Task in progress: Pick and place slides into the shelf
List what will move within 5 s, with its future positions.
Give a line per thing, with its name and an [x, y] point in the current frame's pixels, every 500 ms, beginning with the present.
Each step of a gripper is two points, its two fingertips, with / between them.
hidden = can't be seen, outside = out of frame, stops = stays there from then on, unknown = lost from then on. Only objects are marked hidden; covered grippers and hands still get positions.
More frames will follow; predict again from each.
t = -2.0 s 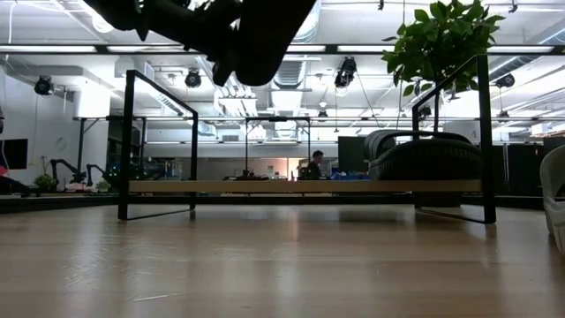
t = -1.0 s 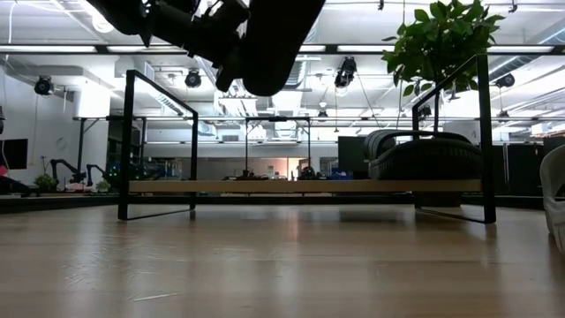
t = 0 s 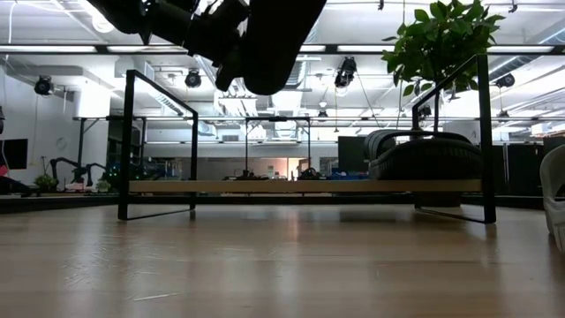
black slide sandal: [283, 26] [284, 25] [294, 22] [313, 35] [327, 53] [335, 90] [342, 110] [338, 113] [335, 109] [332, 106] [330, 106]
robot's left gripper: [266, 65]/[266, 67] [265, 64]/[266, 66] [259, 59]/[264, 72] [232, 38]/[238, 45] [205, 19]/[210, 15] [208, 33]/[213, 30] stops
robot's right gripper: outside outside outside outside [332, 18]/[332, 16] [340, 58]/[340, 56] [345, 87]/[345, 84] [343, 96]/[343, 93] [332, 83]/[333, 80] [334, 76]/[335, 74] [331, 74]/[331, 72]

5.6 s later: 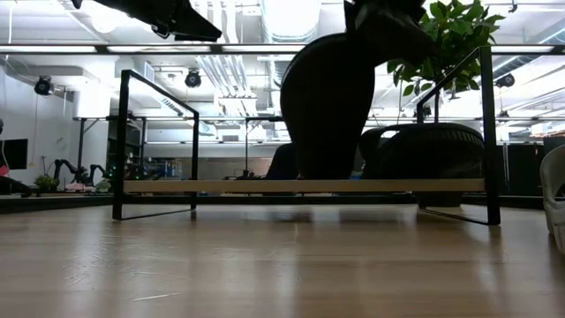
black slide sandal: [328, 106] [327, 108] [326, 113] [325, 119] [328, 138] [329, 152] stops
robot's right gripper: [331, 86]/[331, 80] [334, 95]/[334, 89] [330, 86]/[331, 82] [317, 89]/[322, 87] [361, 101]/[356, 104] [345, 67]/[343, 77] [341, 79]/[329, 79] [347, 125]/[334, 108] [343, 139]/[331, 118] [340, 139]/[333, 116] [349, 143]/[343, 121]

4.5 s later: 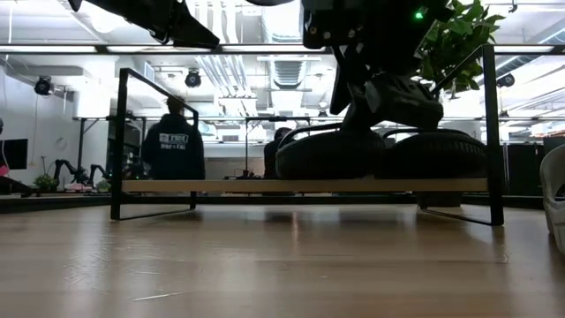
robot's left gripper: [210, 42]/[214, 39] [211, 42]/[214, 39] [211, 42]/[214, 38] [213, 39]/[214, 33] [226, 39]/[225, 30] outside outside [254, 16]/outside [250, 12]/outside outside outside
robot's right gripper: [340, 138]/[333, 115] [349, 143]/[343, 121] [355, 124]/[349, 106] [343, 2]/[350, 1] outside outside outside outside outside outside outside

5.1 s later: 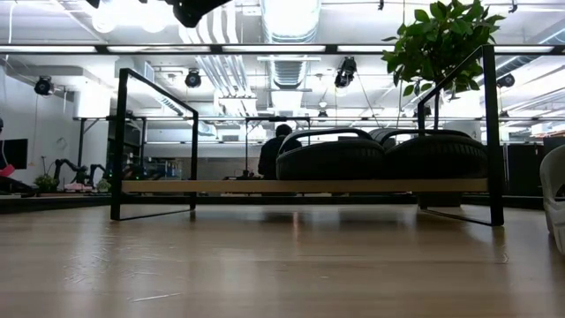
robot's left gripper: outside outside outside [232, 3]/outside [232, 6]/outside stops

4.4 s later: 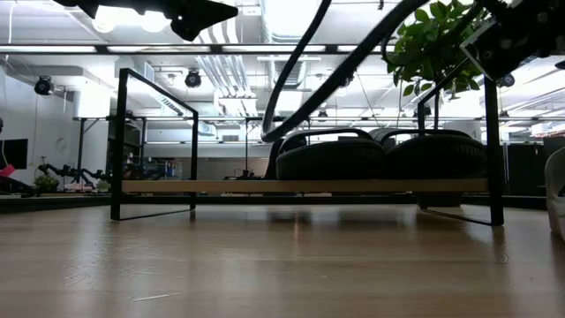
off-white slide sandal: [562, 196] [562, 191] [555, 166] [523, 95] [469, 44] [383, 22] [297, 0] hidden hidden [290, 0] [290, 0]
robot's left gripper: [231, 8]/outside [231, 8]/outside [231, 8]/outside [231, 9]/outside [220, 4]/outside outside outside outside outside outside outside

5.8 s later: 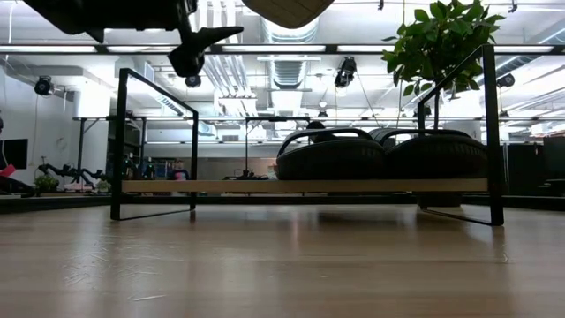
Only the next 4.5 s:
off-white slide sandal: [288, 0] [290, 0] [293, 0] [282, 0] [267, 0] [252, 0] [234, 0] [216, 0] stops
robot's left gripper: [238, 24]/outside [258, 27]/outside [270, 24]/outside [269, 3]/[269, 0] [266, 4]/[266, 1] [246, 2]/outside [219, 1]/outside [218, 6]/[217, 3] stops

